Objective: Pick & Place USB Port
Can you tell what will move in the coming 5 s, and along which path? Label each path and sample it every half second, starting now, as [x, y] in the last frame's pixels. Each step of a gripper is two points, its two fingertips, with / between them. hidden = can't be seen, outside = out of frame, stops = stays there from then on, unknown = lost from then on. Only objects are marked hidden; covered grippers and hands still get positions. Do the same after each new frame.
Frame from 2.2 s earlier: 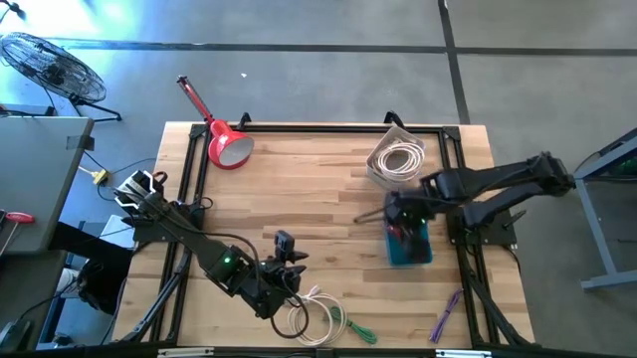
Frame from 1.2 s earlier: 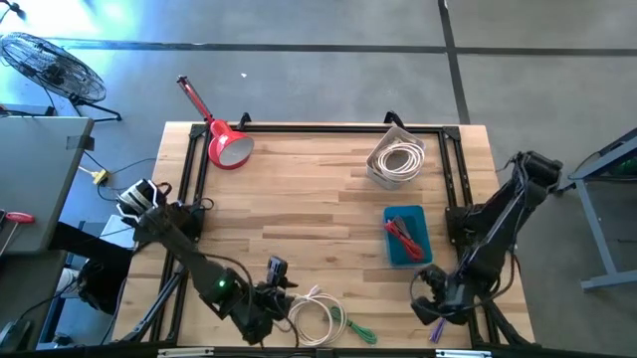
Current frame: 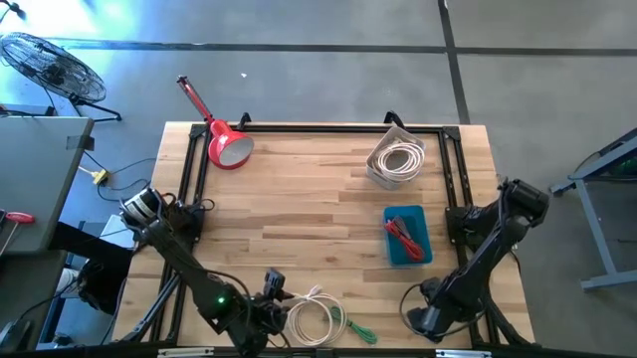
purple cable bundle: hidden hidden hidden [404, 303] [380, 278] [376, 228] [391, 233] [400, 237] hidden hidden [389, 245]
blue plastic bin: [407, 236] [407, 236] [407, 236] [407, 236] [407, 236] [407, 236] [407, 236] [406, 236] [401, 238] [396, 240] [395, 241]
robot's left gripper: [294, 297]/[291, 308] [294, 297]/[290, 307] [293, 298]/[290, 308] [294, 297]/[291, 308] [296, 301]/[293, 312] [300, 282]/[298, 291] [296, 271]/[294, 279] [296, 272]/[294, 279] [295, 276]/[293, 285] [297, 279]/[294, 288] [298, 286]/[295, 294]
robot's right gripper: [435, 327]/[451, 321] [434, 328]/[448, 321] [433, 316]/[434, 315] [408, 312]/[408, 312] [375, 287]/[376, 286] [383, 232]/[383, 232] [417, 231]/[417, 230] [411, 242]/[411, 242] [400, 244]/[401, 242] [403, 241]/[405, 238] [406, 234]/[407, 233]

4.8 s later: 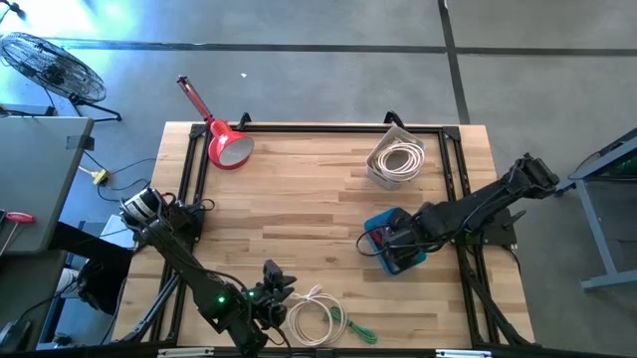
white coiled cable: [317, 317] [317, 317] [317, 317] [313, 317] [309, 317] [307, 316] [319, 288] [342, 227] [353, 185] [347, 196] [341, 207]
robot's left gripper: [296, 280]/[294, 289] [301, 306]/[297, 318] [309, 284]/[304, 306] [311, 289]/[307, 310] [315, 280]/[311, 299] [314, 287]/[313, 290] [318, 266]/[317, 269] [346, 202]/[346, 205] [361, 163]/[360, 166] [361, 185]/[360, 188] [356, 190]/[355, 193]
robot's right gripper: [408, 237]/[409, 235] [404, 230]/[404, 229] [404, 236]/[405, 235] [405, 241]/[405, 240] [408, 245]/[408, 244] [407, 247]/[408, 246] [401, 248]/[401, 247] [395, 231]/[396, 230] [400, 221]/[400, 221] [392, 210]/[393, 209] [364, 216]/[368, 203]

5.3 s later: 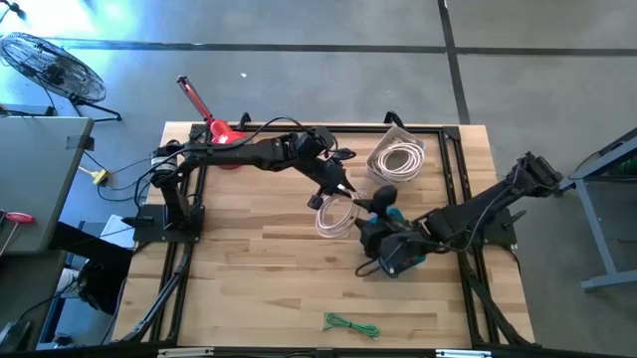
white coiled cable: [337, 214] [334, 212] [338, 209] [356, 202] [372, 180] [388, 158] [391, 157] stops
robot's left gripper: [354, 194]/[353, 196] [353, 196]/[351, 198] [353, 185]/[346, 200] [342, 159]/[337, 177] [325, 161]/[320, 178] [323, 163]/[318, 179] [321, 169]/[316, 186] [322, 176]/[316, 192] [321, 172]/[316, 188] stops
robot's right gripper: [353, 216]/[355, 200] [345, 209]/[345, 204] [350, 208]/[351, 206] [370, 198]/[370, 196] [401, 158]/[402, 156] [403, 158]/[405, 157] [409, 152]/[411, 151] [405, 155]/[406, 154] [405, 155]/[407, 155] [403, 155]/[408, 150] [399, 159]/[408, 152]

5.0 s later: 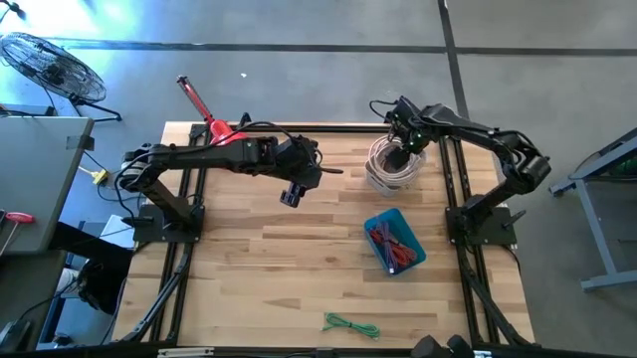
robot's left gripper: [320, 169]/[315, 185] [320, 167]/[315, 183] [318, 167]/[313, 184] [314, 172]/[309, 188] [314, 172]/[308, 188] [313, 176]/[308, 192] [314, 173]/[308, 189] [313, 176]/[308, 192] [303, 180]/[298, 196] [307, 185]/[302, 201] [303, 201]/[295, 216]
robot's right gripper: [399, 159]/[408, 152] [404, 143]/[415, 135] [388, 130]/[399, 123] [386, 142]/[395, 134] [389, 141]/[399, 132] [392, 145]/[402, 137] [396, 155]/[406, 146] [389, 223]/[387, 209] [365, 277]/[360, 262] [356, 318]/[351, 302] [343, 332]/[338, 315]

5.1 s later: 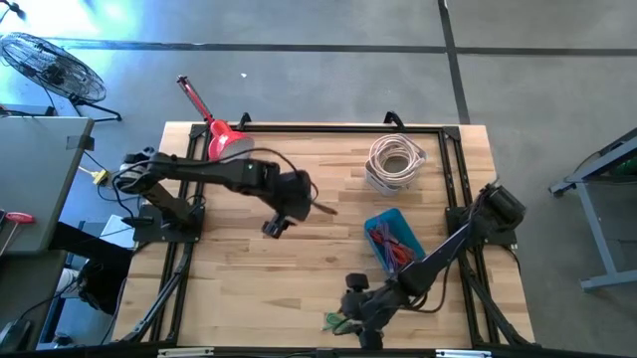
green cable bundle: [351, 325] [351, 325] [351, 325] [351, 325] [351, 325] [351, 326] [350, 327] [356, 297] [362, 267] [365, 249] hidden
robot's left gripper: [304, 207]/[296, 222] [302, 208]/[293, 224] [302, 207]/[293, 223] [302, 207]/[294, 223] [302, 207]/[294, 223] [302, 208]/[294, 224] [301, 219]/[292, 235] [297, 233]/[286, 248] [296, 229]/[284, 245] [294, 218]/[283, 234] [289, 210]/[279, 226]
robot's right gripper: [342, 332]/[339, 315] [354, 336]/[355, 320] [358, 332]/[360, 317] [357, 333]/[360, 319] [354, 337]/[357, 323] [351, 338]/[355, 324] [357, 323]/[358, 322] [355, 321]/[355, 320] [372, 277]/[372, 277] [369, 233]/[369, 233] [395, 231]/[395, 231]

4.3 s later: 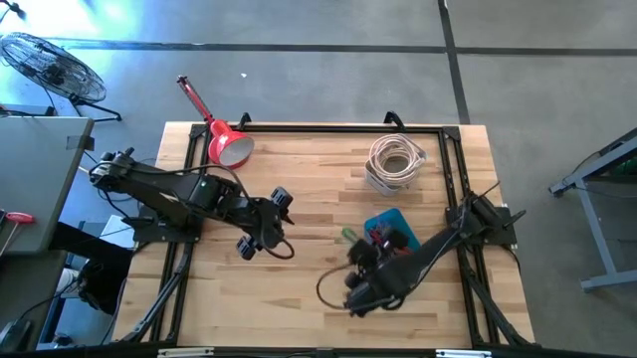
green cable bundle: [365, 249] hidden hidden hidden [388, 254] stops
robot's left gripper: [294, 224]/[283, 239] [289, 214]/[279, 229] [290, 205]/[280, 221] [289, 205]/[280, 221] [290, 201]/[281, 216] [279, 188]/[272, 203] [278, 185]/[275, 202] [262, 185]/[262, 200] [252, 174]/[254, 190] [235, 171]/[237, 181] [222, 176]/[222, 176]
robot's right gripper: [367, 245]/[367, 245] [387, 227]/[387, 227] [393, 248]/[393, 248] [385, 246]/[391, 240] [380, 241]/[390, 231] [387, 239]/[394, 227] [356, 227]/[360, 212] [325, 218]/[323, 204] [324, 192]/[324, 192] [332, 178]/[332, 178] [363, 180]/[363, 180]

